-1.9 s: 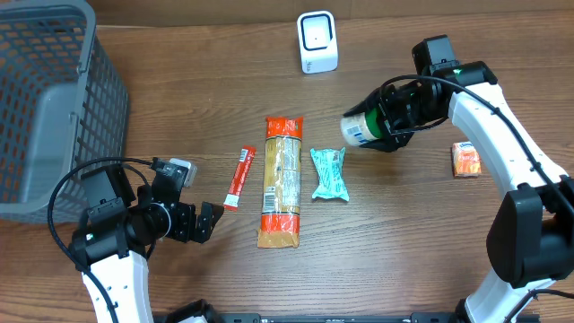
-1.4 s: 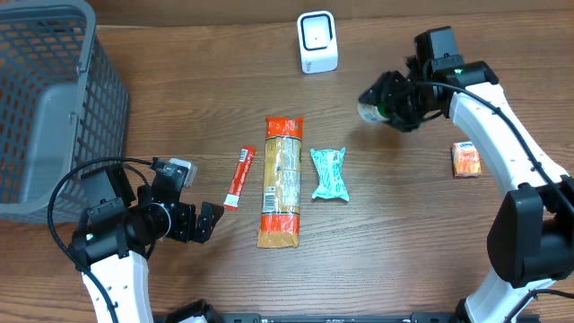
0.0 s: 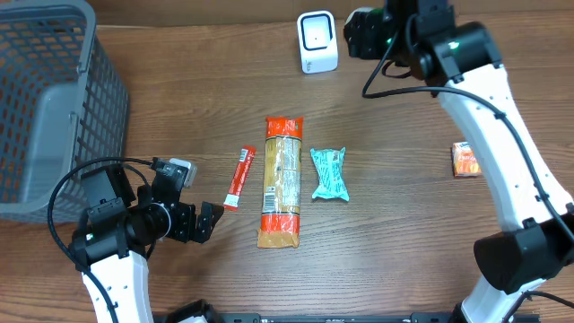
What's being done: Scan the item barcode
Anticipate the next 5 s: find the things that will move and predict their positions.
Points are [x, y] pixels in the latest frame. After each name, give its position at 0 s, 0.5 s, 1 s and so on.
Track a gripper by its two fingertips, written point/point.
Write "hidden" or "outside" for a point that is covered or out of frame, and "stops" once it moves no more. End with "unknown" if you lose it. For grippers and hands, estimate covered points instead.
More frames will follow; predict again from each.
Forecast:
green-lidded jar: [366, 25] [348, 50] [332, 55] [323, 28] [312, 17] [308, 10] [309, 10] [311, 12] [312, 13] hidden hidden
robot's right gripper: [348, 30]/[379, 31] [337, 55]/[365, 54] [314, 70]/[342, 64] [309, 35]/[338, 30] [300, 25]/[326, 21] outside [300, 14]/[324, 12] [305, 15]/[329, 14] [306, 14]/[331, 13] [328, 37]/[355, 34] [399, 137]/[426, 134]

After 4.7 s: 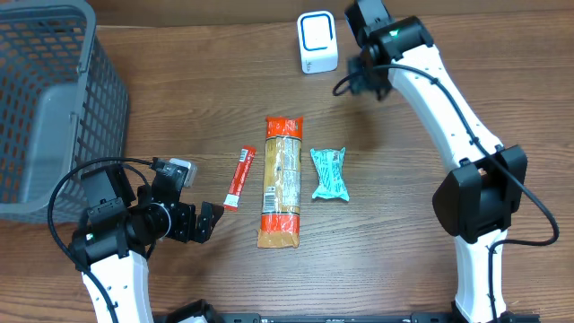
teal snack packet: [329, 174] [329, 174] [329, 174] [329, 174] [329, 174] [333, 173] [352, 167] [365, 162] [367, 160] [360, 165] [338, 181]
robot's right gripper: [361, 82]/[389, 78] [415, 149]/[443, 149] [418, 155]/[463, 157] [408, 108]/[443, 110] [344, 150]/[345, 150] [335, 185]/[340, 183] [373, 167]/[374, 167] [361, 138]/[367, 136] [395, 124]/[397, 124] [375, 151]/[380, 152] [347, 179]/[352, 177]

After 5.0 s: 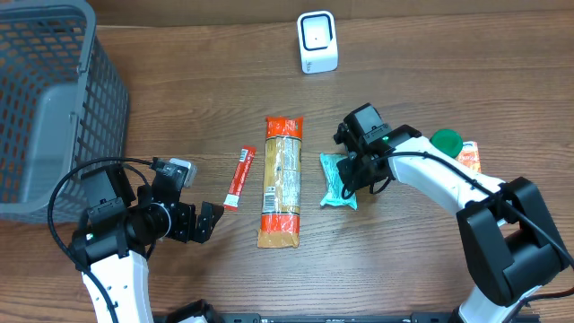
robot's right gripper: [347, 179]/[352, 177] [344, 187]/[351, 184] [334, 177]/[336, 177] [329, 179]/[329, 179] [330, 179]/[330, 179] [331, 174]/[331, 174] [325, 193]/[325, 193] [320, 183]/[320, 183] [331, 167]/[331, 167] [340, 171]/[340, 171] [343, 179]/[343, 179]

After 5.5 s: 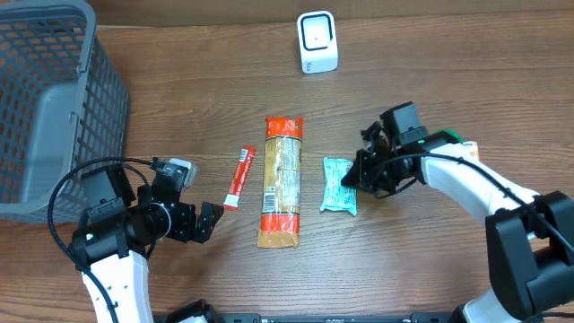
robot's right gripper: [344, 183]/[344, 183] [356, 193]/[357, 193] [362, 199]/[364, 200] [372, 190]/[373, 190] [330, 181]/[353, 174] [344, 211]/[367, 204] [367, 197]/[393, 189] [344, 178]/[375, 176] [345, 189]/[372, 196] [345, 184]/[363, 193] [352, 186]/[353, 186]

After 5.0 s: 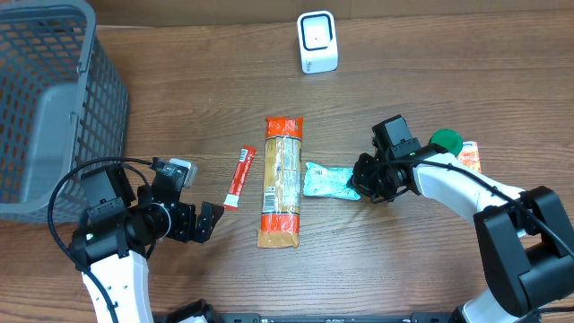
teal snack packet: [332, 181] [331, 183] [335, 151] [346, 100] [348, 65] [342, 31] hidden [330, 11] [323, 18] [323, 19] [348, 96]
robot's right gripper: [352, 186]/[353, 186] [351, 182]/[351, 182] [355, 167]/[355, 167] [370, 97]/[370, 97] [365, 56]/[365, 56] [361, 23]/[361, 23] outside [336, 6]/[337, 6] [324, 21]/[324, 21] [324, 23]/[324, 23] [367, 75]/[367, 75]

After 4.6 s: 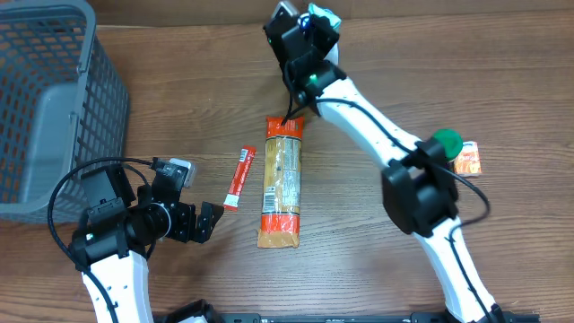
teal snack packet: [323, 19] [355, 115] [378, 179] [385, 175] [386, 175] [396, 174] [410, 171] [417, 169] stops
robot's left gripper: [179, 198]/[219, 209] [179, 198]/[219, 209] [179, 198]/[219, 209] [179, 198]/[219, 209] [179, 198]/[219, 209] [179, 198]/[219, 209] [179, 198]/[219, 209] [179, 198]/[219, 209] [178, 198]/[219, 210] [151, 210]/[196, 219] [137, 201]/[183, 212]
robot's right gripper: [328, 21]/[328, 21] [374, 106]/[374, 106] [394, 162]/[394, 162] [371, 153]/[395, 142] [358, 164]/[358, 164] [380, 179]/[381, 179] [401, 173]/[402, 173] [387, 172]/[405, 173] [331, 166]/[369, 173] [326, 167]/[364, 174] [326, 166]/[363, 174]

